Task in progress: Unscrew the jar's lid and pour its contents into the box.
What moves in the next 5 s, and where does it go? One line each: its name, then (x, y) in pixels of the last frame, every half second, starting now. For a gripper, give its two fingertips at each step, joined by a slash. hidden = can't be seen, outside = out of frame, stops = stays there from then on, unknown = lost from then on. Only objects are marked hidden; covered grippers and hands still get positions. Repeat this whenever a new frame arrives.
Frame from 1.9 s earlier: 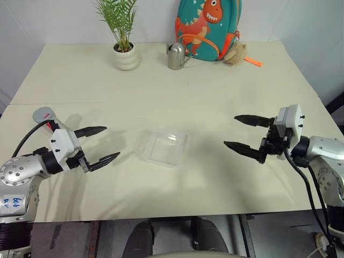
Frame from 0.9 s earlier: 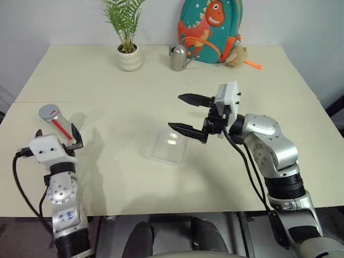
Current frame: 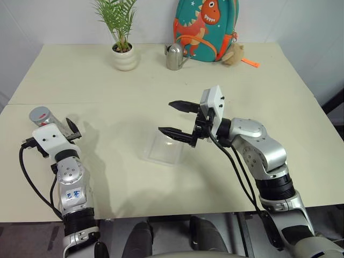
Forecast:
silver jar with red stripe: (53, 128) (55, 127) (56, 126) (96, 122) (136, 118) (145, 118) (145, 117) (150, 119) (159, 123) (156, 119) (157, 113)
gray lid with red arrow: (40, 114) (42, 114) (45, 112) (88, 107) (132, 102) (142, 101) (143, 100) (148, 102) (157, 102) (154, 99) (155, 94)
left gripper: (38, 125)/(66, 118) (39, 122)/(68, 117) (41, 116)/(57, 112) (91, 111)/(103, 115) (141, 106)/(150, 117) (151, 105)/(160, 118) (151, 105)/(160, 117) (155, 106)/(163, 119) (169, 110)/(175, 126) (166, 106)/(173, 121) (164, 101)/(172, 114)
right gripper: (168, 104)/(158, 128) (169, 105)/(159, 130) (171, 107)/(160, 130) (160, 92)/(147, 116) (150, 78)/(134, 102) (145, 80)/(131, 102) (141, 87)/(130, 105) (143, 92)/(135, 112) (146, 95)/(150, 117) (153, 79)/(154, 109) (147, 77)/(140, 105)

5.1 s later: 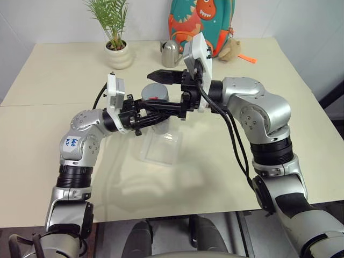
right gripper: (146, 76)/(137, 104) (151, 75)/(143, 103) (162, 73)/(157, 102) (152, 77)/(147, 105) (147, 77)/(137, 103) (196, 56)/(185, 78) (168, 68)/(158, 94) (147, 77)/(137, 103) (152, 75)/(143, 102) (158, 74)/(150, 101) (148, 76)/(138, 103)

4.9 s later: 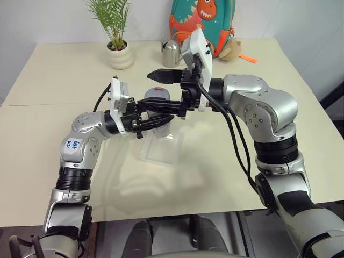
silver jar with red stripe: (159, 116) (160, 116) (159, 116) (159, 116) (159, 115) (155, 113) (144, 109) (144, 103) (146, 94) (149, 84) (142, 86)
gray lid with red arrow: (157, 97) (158, 97) (157, 98) (157, 98) (155, 92) (178, 71) (228, 121) (232, 138) (234, 140) stops
left gripper: (166, 103)/(175, 116) (167, 103)/(176, 116) (165, 103)/(174, 117) (165, 103)/(174, 116) (165, 102)/(174, 115) (161, 101)/(170, 114) (150, 98)/(160, 110) (149, 96)/(159, 102) (153, 93)/(161, 88) (156, 89)/(163, 75) (151, 92)/(156, 78)
right gripper: (147, 76)/(137, 102) (152, 79)/(141, 104) (196, 71)/(186, 93) (167, 79)/(159, 104) (153, 80)/(146, 101) (180, 62)/(170, 74) (233, 113)/(220, 120) (242, 122)/(224, 133) (235, 121)/(220, 138) (228, 119)/(216, 142) (225, 119)/(212, 141)

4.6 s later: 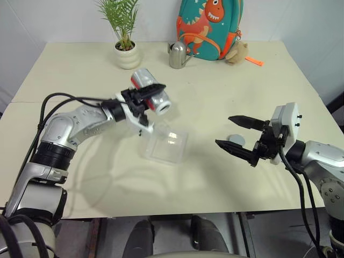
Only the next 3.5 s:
silver jar with red stripe: (150, 91) (140, 85) (130, 78) (100, 104) (78, 121) (75, 128) (75, 128) (72, 130)
left gripper: (160, 98)/(166, 85) (149, 90)/(153, 76) (137, 82)/(140, 66) (93, 99)/(109, 99) (69, 113)/(88, 115) (62, 125)/(89, 131) (52, 140)/(71, 160) (119, 133)/(126, 163)
right gripper: (228, 118)/(215, 141) (224, 119)/(212, 141) (220, 120)/(208, 142) (217, 119)/(206, 141) (210, 121)/(202, 145) (206, 121)/(200, 146) (212, 125)/(209, 155) (231, 132)/(228, 161)

